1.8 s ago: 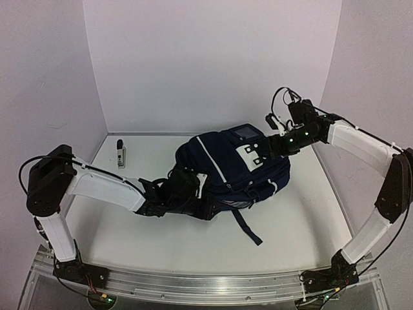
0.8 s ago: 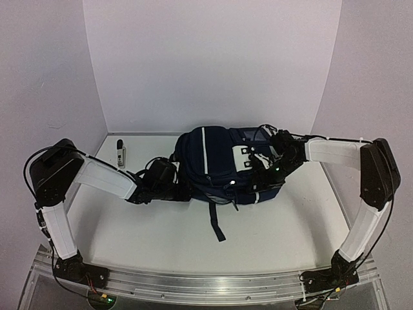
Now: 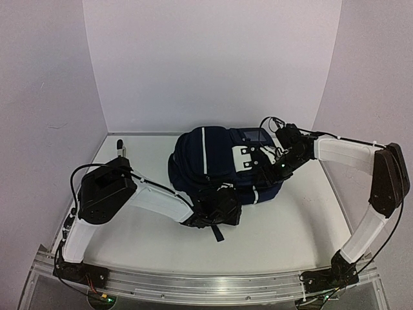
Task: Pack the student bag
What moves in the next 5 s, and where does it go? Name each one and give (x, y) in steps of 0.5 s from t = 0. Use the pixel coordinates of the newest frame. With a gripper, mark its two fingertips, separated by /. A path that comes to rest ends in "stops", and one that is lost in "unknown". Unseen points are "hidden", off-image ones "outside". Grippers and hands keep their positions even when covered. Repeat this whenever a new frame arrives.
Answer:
navy blue backpack: (225, 165) (225, 165) (223, 167) (223, 169) (225, 170) (228, 170) (230, 170) (234, 172) (237, 173) (238, 173) (242, 172)
left gripper: (241, 208)/(236, 201) (241, 196)/(239, 194) (226, 196)/(223, 195) (224, 205)/(222, 203) (225, 209)/(223, 206) (228, 208)/(226, 206) (224, 207)/(223, 204) (213, 203)/(213, 201) (218, 206)/(217, 203) (218, 205)/(218, 202) (212, 198)/(212, 195)
right gripper: (254, 185)/(252, 181) (257, 193)/(256, 189) (259, 194)/(257, 191) (266, 192)/(264, 188) (258, 197)/(256, 192) (238, 207)/(237, 201) (234, 206)/(233, 201) (248, 199)/(247, 193) (245, 204)/(244, 194) (235, 209)/(232, 196) (252, 198)/(251, 191)

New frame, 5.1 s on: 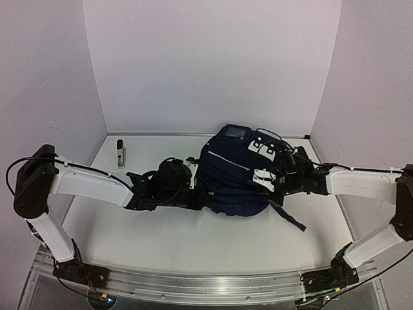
left gripper: (211, 196)/(210, 194) (225, 201)/(225, 198) (228, 200)/(227, 197) (222, 196)/(221, 194) (221, 195)/(220, 193) (223, 196)/(223, 194) (218, 193)/(217, 190) (207, 186)/(206, 182) (200, 177)/(198, 172) (192, 168)/(191, 163) (205, 172)/(203, 161)
right gripper: (256, 196)/(255, 191) (250, 197)/(250, 186) (241, 202)/(239, 191) (257, 195)/(256, 189) (252, 196)/(252, 187) (239, 200)/(239, 189) (248, 198)/(247, 193) (253, 197)/(251, 192) (243, 197)/(239, 190) (232, 196)/(226, 188) (265, 186)/(262, 180)

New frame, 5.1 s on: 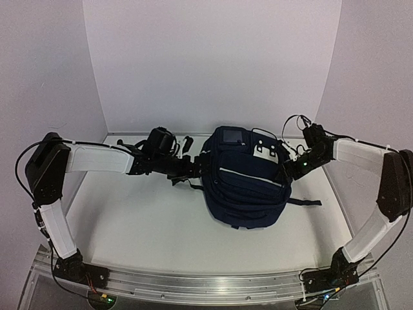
navy blue backpack: (245, 177) (238, 178) (234, 180) (234, 180) (232, 179) (231, 178) (231, 178) (232, 178) (232, 177) (230, 175) (227, 173)
left gripper: (209, 173)/(206, 161) (201, 172)/(199, 168) (200, 175)/(198, 168) (199, 185)/(196, 176) (196, 184)/(195, 180) (197, 185)/(195, 181) (197, 185)/(196, 181) (193, 193)/(192, 186) (191, 197)/(189, 190) (186, 188)/(184, 183) (181, 177)/(179, 173)
right gripper: (276, 183)/(273, 178) (259, 198)/(256, 194) (254, 199)/(250, 192) (250, 208)/(247, 200) (240, 207)/(238, 203) (233, 211)/(231, 206) (235, 203)/(231, 196) (241, 198)/(237, 192) (244, 198)/(242, 194) (238, 200)/(237, 196) (230, 191)/(229, 187)

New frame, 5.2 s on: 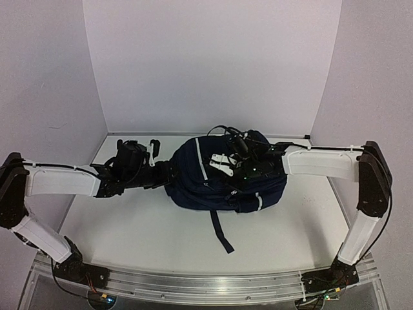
left gripper: (181, 174)/(179, 170) (197, 195)/(196, 186) (203, 189)/(200, 181) (203, 186)/(200, 181) (186, 183)/(184, 179) (188, 183)/(187, 179) (200, 190)/(198, 187) (204, 191)/(203, 189) (205, 191)/(204, 189) (202, 184)/(201, 182) (202, 179)/(201, 177)
right gripper: (228, 186)/(226, 182) (217, 181)/(216, 178) (216, 181)/(215, 178) (216, 181)/(214, 178) (217, 185)/(215, 181) (231, 185)/(229, 181) (247, 185)/(245, 181) (227, 193)/(226, 186) (218, 197)/(217, 192) (232, 198)/(232, 194) (252, 193)/(251, 189)

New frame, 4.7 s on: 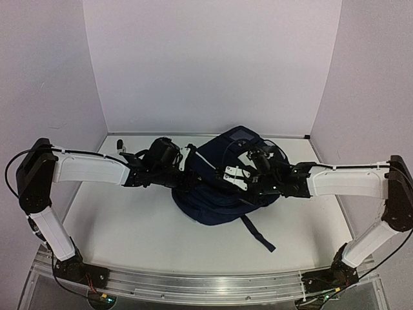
navy blue backpack: (230, 177) (234, 176) (236, 176) (234, 176) (236, 178) (238, 177) (238, 177) (237, 177) (236, 177) (231, 176) (228, 175)
black and white stapler: (121, 154) (121, 154) (121, 154) (121, 154) (121, 154) (121, 154) (121, 154) (121, 154) (121, 155) (130, 165) (156, 163)
left gripper: (201, 181)/(199, 178) (203, 178)/(202, 176) (205, 179)/(203, 176) (206, 181)/(204, 178) (202, 171)/(201, 168) (197, 163)/(198, 158) (126, 158)/(139, 150) (108, 159)/(128, 149) (114, 161)/(127, 156) (125, 171)/(133, 167) (158, 169)/(156, 165)
right gripper: (239, 199)/(239, 194) (260, 189)/(259, 185) (256, 187)/(255, 183) (237, 189)/(236, 184) (243, 186)/(242, 182) (247, 181)/(246, 176) (236, 179)/(234, 175) (234, 177)/(232, 173) (229, 175)/(227, 171) (220, 167)/(218, 163) (213, 157)/(212, 153)

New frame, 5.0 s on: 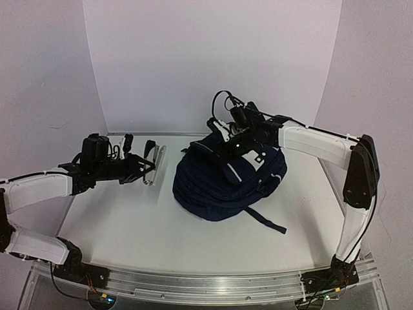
black and white stapler: (153, 163) (192, 172) (206, 163) (210, 167) (213, 171) (216, 176) (221, 182) (232, 190) (239, 190) stops
left gripper: (155, 169)/(154, 164) (194, 177)/(192, 172) (209, 165)/(206, 160) (212, 168)/(209, 162) (215, 171)/(212, 165) (217, 174)/(215, 167) (191, 169)/(189, 159) (184, 167)/(187, 162) (192, 167)/(197, 162) (196, 167)/(203, 162) (198, 167)/(205, 161)
right gripper: (214, 158)/(212, 154) (212, 153)/(210, 149) (210, 153)/(208, 149) (212, 155)/(210, 151) (214, 156)/(212, 152) (216, 158)/(214, 154) (217, 171)/(215, 166) (227, 185)/(224, 179) (236, 187)/(232, 181) stops

